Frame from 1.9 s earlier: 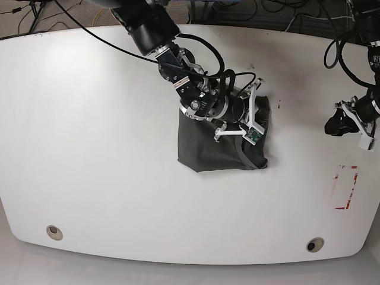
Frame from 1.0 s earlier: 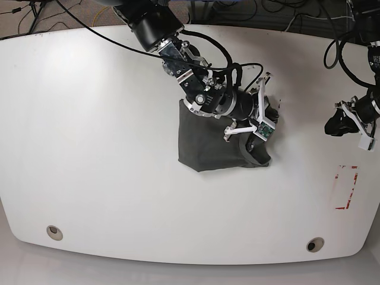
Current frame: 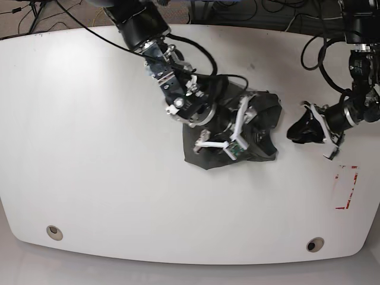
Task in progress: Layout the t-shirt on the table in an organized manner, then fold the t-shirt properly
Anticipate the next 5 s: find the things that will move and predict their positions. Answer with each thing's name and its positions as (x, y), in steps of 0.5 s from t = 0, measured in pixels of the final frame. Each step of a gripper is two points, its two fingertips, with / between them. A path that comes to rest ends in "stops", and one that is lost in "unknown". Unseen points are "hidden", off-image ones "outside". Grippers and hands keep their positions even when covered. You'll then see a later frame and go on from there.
dark grey t-shirt: (229, 123) (229, 123) (226, 123) (222, 123) (222, 126) (223, 128) (223, 131) (223, 132) (224, 131) (226, 131) (229, 130)
robot's left gripper: (295, 143)/(292, 141) (240, 132)/(236, 128) (233, 120)/(229, 115) (249, 119)/(245, 115) (249, 141)/(246, 138) (255, 172)/(251, 167) (230, 139)/(225, 134) (233, 109)/(229, 105) (247, 111)/(243, 108) (259, 116)/(255, 112) (235, 127)/(231, 123)
robot's right gripper: (262, 133)/(244, 149) (218, 162)/(209, 169) (211, 163)/(203, 169) (190, 145)/(182, 150) (184, 128)/(176, 132) (196, 131)/(187, 137) (199, 140)/(191, 146) (198, 135)/(190, 139) (195, 127)/(187, 132) (199, 133)/(190, 138) (200, 134)/(191, 140)

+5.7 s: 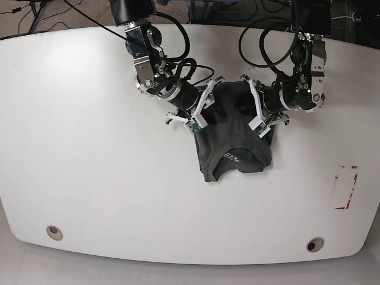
dark grey t-shirt: (234, 129) (241, 127) (250, 125) (250, 125) (258, 126) (289, 133) (339, 119) (355, 108) (367, 97) (369, 95) (369, 95)
robot's left gripper: (242, 113)/(238, 110) (258, 114)/(254, 111) (253, 143)/(249, 139) (221, 176)/(215, 173) (234, 151)/(229, 149) (271, 148)/(266, 147) (322, 136)/(317, 134) (341, 130)/(337, 128) (354, 124)/(350, 121) (344, 154)/(339, 152) (289, 137)/(283, 135)
robot's right gripper: (223, 119)/(215, 125) (204, 123)/(196, 127) (205, 139)/(196, 144) (187, 136)/(177, 140) (174, 135)/(164, 139) (166, 136)/(156, 140) (167, 133)/(158, 137) (167, 134)/(158, 138) (168, 125)/(158, 129) (164, 126)/(154, 130) (142, 121)/(132, 125)

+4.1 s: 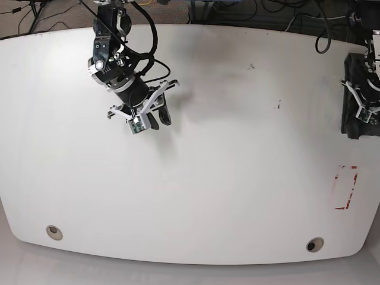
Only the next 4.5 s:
robot's left gripper: (356, 122)/(352, 119) (334, 156)/(329, 154) (282, 123)/(276, 121) (272, 49)/(266, 46) outside outside outside outside outside outside
robot's right gripper: (168, 125)/(158, 129) (159, 128)/(149, 132) (137, 112)/(127, 115) (137, 52)/(127, 55) outside/(142, 2) outside outside outside outside outside

